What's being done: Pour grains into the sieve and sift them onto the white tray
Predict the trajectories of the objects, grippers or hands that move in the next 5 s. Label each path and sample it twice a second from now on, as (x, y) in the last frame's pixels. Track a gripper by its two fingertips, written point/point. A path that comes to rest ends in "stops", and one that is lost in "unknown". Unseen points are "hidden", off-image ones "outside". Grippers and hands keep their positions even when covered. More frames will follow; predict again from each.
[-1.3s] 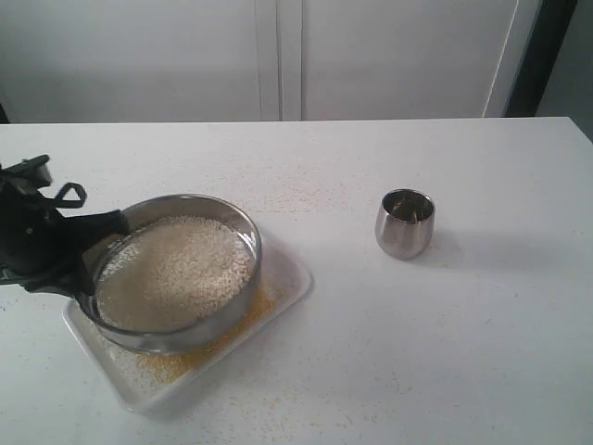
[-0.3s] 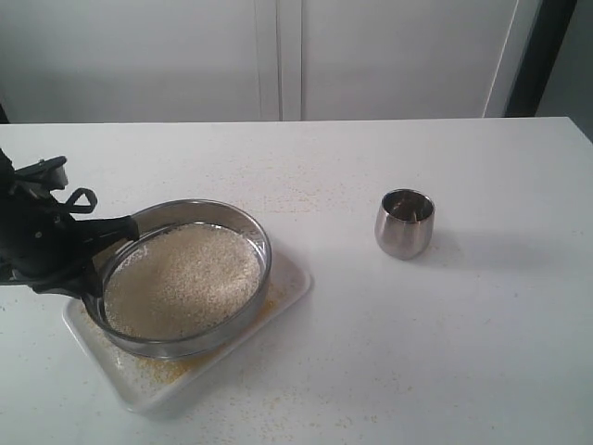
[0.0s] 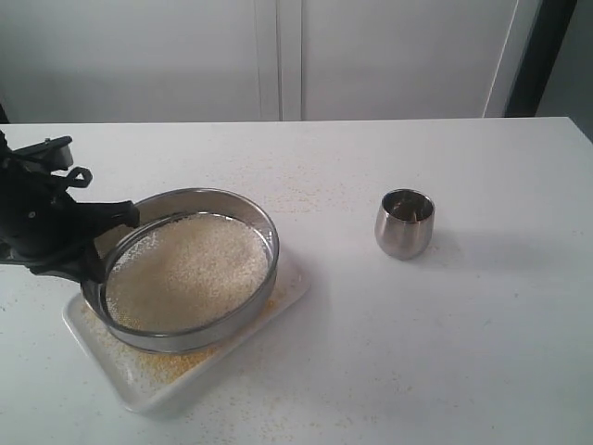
round metal sieve: (180, 270) (236, 282) (293, 295) (349, 307) (400, 334) (402, 351) (402, 347) (408, 344) stops
robot's left gripper: (98, 272)/(108, 268) (125, 277)/(135, 273) (203, 266)/(212, 265) (266, 267)/(275, 267) (316, 280)/(325, 281) (325, 296)/(333, 298) (325, 289)/(334, 291) (330, 294)/(338, 296) (325, 290)/(353, 295) (318, 285)/(360, 293) (331, 252)/(339, 254)

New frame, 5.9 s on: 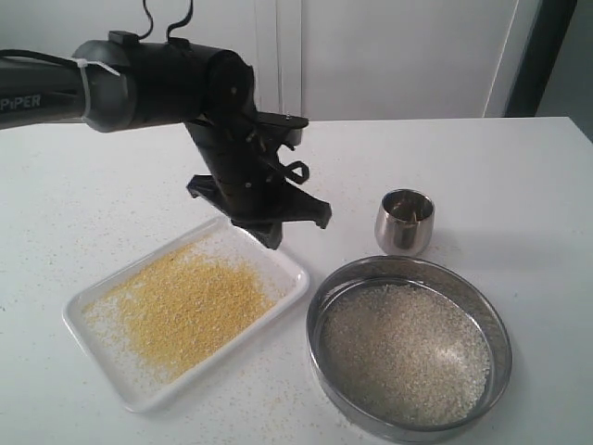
robot's left gripper: (277, 237)/(281, 237) (172, 231)/(175, 231) (90, 218)/(93, 218) (31, 179)/(35, 179) outside outside outside outside outside outside outside

